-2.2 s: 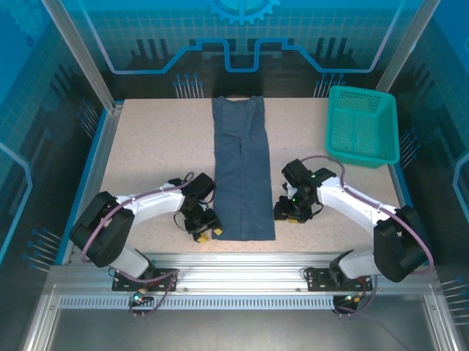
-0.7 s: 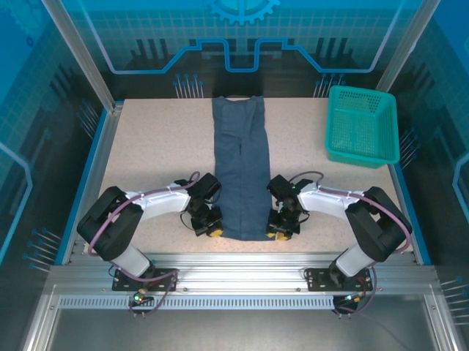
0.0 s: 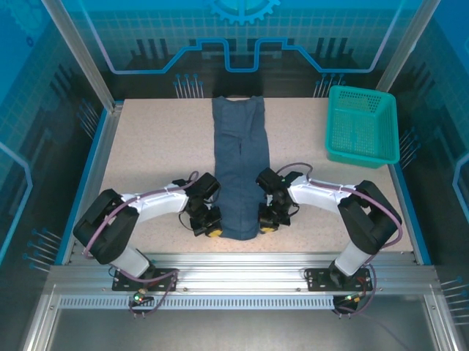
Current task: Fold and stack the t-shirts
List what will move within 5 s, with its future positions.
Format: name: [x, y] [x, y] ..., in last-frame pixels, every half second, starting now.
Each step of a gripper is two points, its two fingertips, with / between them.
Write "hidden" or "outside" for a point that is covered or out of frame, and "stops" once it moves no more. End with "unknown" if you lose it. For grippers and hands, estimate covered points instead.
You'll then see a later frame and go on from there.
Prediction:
dark blue t-shirt: [241, 172] [239, 172] [239, 160] [239, 152] [239, 149] [239, 149] [239, 149] [239, 156] [238, 166] [238, 177] [242, 193]
robot's left gripper: [218, 235]/[218, 235] [218, 243]/[219, 243] [218, 189]/[219, 189] [217, 162]/[217, 162] [218, 153]/[219, 153] [202, 175]/[210, 167] [208, 199]/[215, 191] [213, 190]/[216, 186] [213, 186]/[213, 186] [213, 215]/[214, 214] [208, 237]/[208, 236]
robot's right gripper: [264, 230]/[264, 230] [269, 240]/[269, 240] [264, 193]/[264, 193] [260, 161]/[260, 161] [262, 156]/[262, 156] [267, 163]/[277, 167] [263, 187]/[273, 193] [262, 187]/[269, 190] [265, 188]/[265, 188] [266, 212]/[266, 212] [273, 239]/[273, 239]

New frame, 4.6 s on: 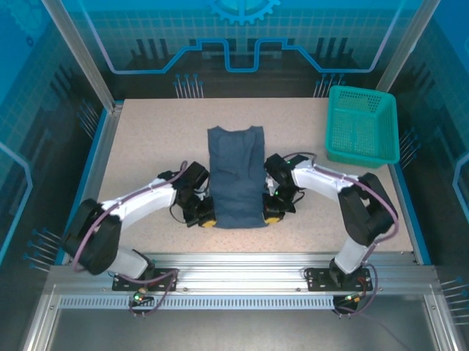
dark blue t-shirt: [237, 179] [243, 196] [245, 189] [245, 184] [241, 175] [241, 175] [241, 175] [222, 169] [203, 164] [192, 160] [192, 158]
robot's left gripper: [212, 224]/[213, 224] [209, 223]/[210, 223] [210, 188]/[211, 188] [212, 164]/[212, 164] [204, 153]/[208, 147] [231, 186]/[235, 182] [230, 180]/[234, 176] [192, 166]/[195, 162] [185, 164]/[191, 154] [160, 176]/[168, 166] [167, 168]/[171, 165]
robot's right gripper: [267, 222]/[267, 222] [274, 232]/[274, 232] [275, 193]/[275, 193] [268, 162]/[268, 162] [258, 145]/[265, 150] [260, 175]/[261, 176] [265, 187]/[267, 188] [222, 179]/[225, 181] [224, 157]/[231, 162] [256, 164]/[262, 169] [256, 162]/[262, 167]

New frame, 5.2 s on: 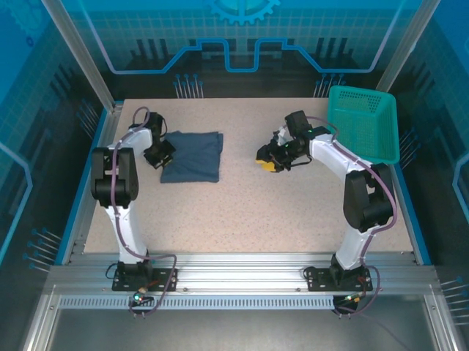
dark blue t-shirt: [191, 157] [160, 146] [156, 143] [152, 140] [151, 137] [150, 126] [148, 118] stops
robot's left gripper: [166, 163]/[167, 163] [135, 142]/[135, 141] [120, 146]/[129, 135] [143, 175]/[148, 159] [148, 169]/[150, 162] [153, 150]/[153, 144] [157, 138]/[157, 131] [157, 135]/[159, 112] [135, 154]/[160, 140] [143, 172]/[168, 168] [145, 168]/[170, 165]
robot's right gripper: [256, 162]/[262, 167] [260, 165]/[266, 171] [261, 164]/[267, 169] [260, 160]/[266, 165] [261, 158]/[266, 164] [260, 144]/[265, 149] [259, 145]/[264, 151] [273, 130]/[289, 141] [325, 146]/[351, 157] [314, 173]/[339, 174] [307, 168]/[332, 166]

